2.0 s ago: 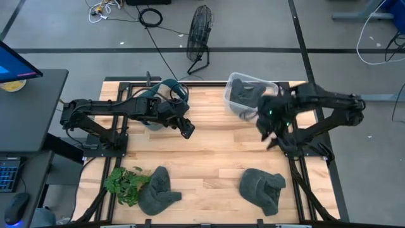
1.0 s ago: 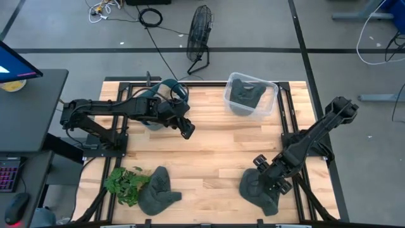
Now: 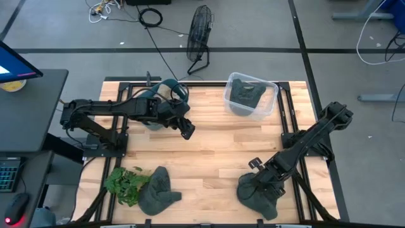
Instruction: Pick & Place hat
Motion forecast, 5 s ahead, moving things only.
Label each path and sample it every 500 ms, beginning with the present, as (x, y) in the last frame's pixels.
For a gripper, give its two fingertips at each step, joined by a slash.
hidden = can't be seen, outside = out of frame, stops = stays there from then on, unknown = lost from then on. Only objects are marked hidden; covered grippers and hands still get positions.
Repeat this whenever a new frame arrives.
dark grey knit hat: (259, 194) (252, 159) (250, 121) (258, 82) (252, 76) (251, 87) (252, 94) stops
robot's left gripper: (191, 123)/(194, 127) (192, 124)/(196, 127) (194, 127)/(198, 130) (194, 127)/(198, 131) (194, 126)/(198, 129) (194, 125)/(197, 129) (194, 125)/(197, 129) (194, 125)/(197, 129) (194, 136)/(197, 140) (166, 165)/(171, 168) (155, 178)/(160, 180)
robot's right gripper: (261, 185)/(261, 184) (254, 161)/(254, 161) (250, 119)/(249, 119) (260, 83)/(260, 83) (256, 74)/(256, 74) (258, 82)/(258, 82) (254, 95)/(253, 94) (256, 96)/(253, 92) (253, 98)/(252, 93) (234, 121)/(234, 115) (231, 138)/(230, 131)

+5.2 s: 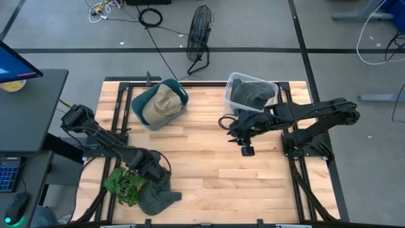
dark grey knit hat: (158, 193) (161, 193) (178, 170) (199, 138) (205, 127) (208, 124) (221, 117) (246, 94) (255, 79) (247, 88) (249, 92)
robot's left gripper: (152, 178)/(157, 179) (155, 181)/(159, 182) (182, 165)/(183, 165) (197, 129)/(197, 129) (205, 121)/(205, 121) (205, 122)/(205, 122) stops
robot's right gripper: (229, 142)/(228, 135) (227, 146)/(226, 140) (223, 151)/(221, 142) (214, 152)/(212, 140) (211, 139)/(213, 128) (217, 134)/(217, 130) (221, 139)/(222, 138) (252, 102)/(252, 101) (258, 94)/(258, 93) (252, 106)/(252, 105) (251, 106)/(253, 102)

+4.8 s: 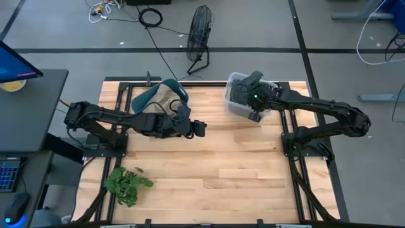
robot's left gripper: (202, 124)/(206, 125) (201, 122)/(205, 123) (191, 111)/(194, 115) (172, 112)/(175, 116) (161, 115)/(163, 119) (155, 117)/(155, 119) (154, 120)/(155, 122) stops
robot's right gripper: (252, 104)/(252, 102) (253, 108)/(256, 101) (250, 100)/(253, 92) (266, 103)/(267, 94) (270, 109)/(270, 100) (271, 116)/(270, 108) (267, 124)/(266, 116) (262, 126)/(261, 120) (258, 122)/(258, 122) (254, 120)/(254, 120) (254, 116)/(254, 116)

